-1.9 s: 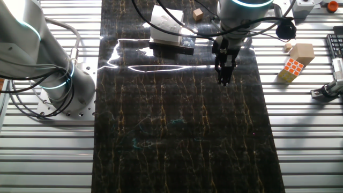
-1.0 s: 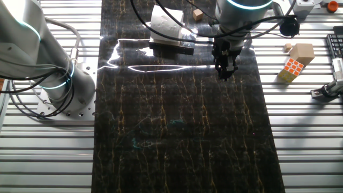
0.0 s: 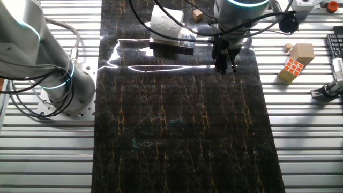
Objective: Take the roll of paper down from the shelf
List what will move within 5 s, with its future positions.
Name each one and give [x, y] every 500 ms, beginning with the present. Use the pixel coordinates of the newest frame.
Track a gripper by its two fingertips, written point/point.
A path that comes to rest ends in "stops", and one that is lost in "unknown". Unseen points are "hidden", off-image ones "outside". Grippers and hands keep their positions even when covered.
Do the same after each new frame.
gripper: [218, 70]/[218, 70] [218, 71]/[218, 71] [218, 71]/[218, 71] [218, 70]/[218, 70] [219, 70]/[219, 70] [218, 70]/[218, 70] [219, 70]/[219, 70] [220, 70]/[220, 70] [219, 69]/[219, 69] [213, 54]/[213, 54] [195, 33]/[195, 33]

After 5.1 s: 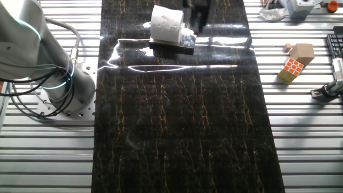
gripper: [196, 34]/[196, 34] [186, 24]/[186, 24] [186, 24]/[186, 24] [186, 24]/[186, 24] [186, 24]/[186, 24] [186, 24]/[186, 24] [185, 24]/[185, 24] [185, 24]/[185, 24] [186, 22]/[186, 22] [185, 17]/[184, 20] [175, 14]/[173, 23]

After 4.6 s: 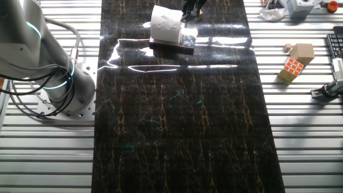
gripper: [184, 17]/[183, 20] [171, 13]/[170, 23] [169, 10]/[167, 24] [170, 8]/[167, 26] [170, 10]/[167, 28] [171, 13]/[168, 30] stops

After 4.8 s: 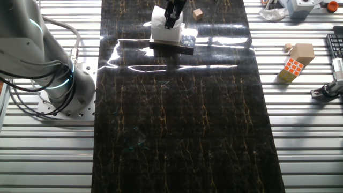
white paper roll: [167, 26] [169, 27] [171, 27] [173, 28] [175, 28] [180, 31] [183, 31] stops
gripper: [171, 14]/[168, 30] [171, 14]/[168, 30] [173, 13]/[171, 26] [176, 16]/[174, 28] [178, 17]/[176, 29] [183, 19]/[181, 32] [186, 19]/[184, 32] stops

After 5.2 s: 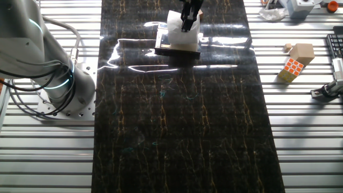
white paper roll: [184, 31] [186, 32] [188, 33] [195, 32] [201, 33] [208, 38] [213, 43] [215, 47] stops
gripper: [185, 19]/[184, 32] [186, 19]/[184, 32] [189, 21]/[187, 33] [198, 22]/[197, 34] [205, 22]/[205, 34] [212, 29]/[213, 41] [215, 34]/[217, 47] [216, 38]/[219, 51] [216, 36]/[221, 51] [214, 18]/[217, 36] outside/[206, 4]

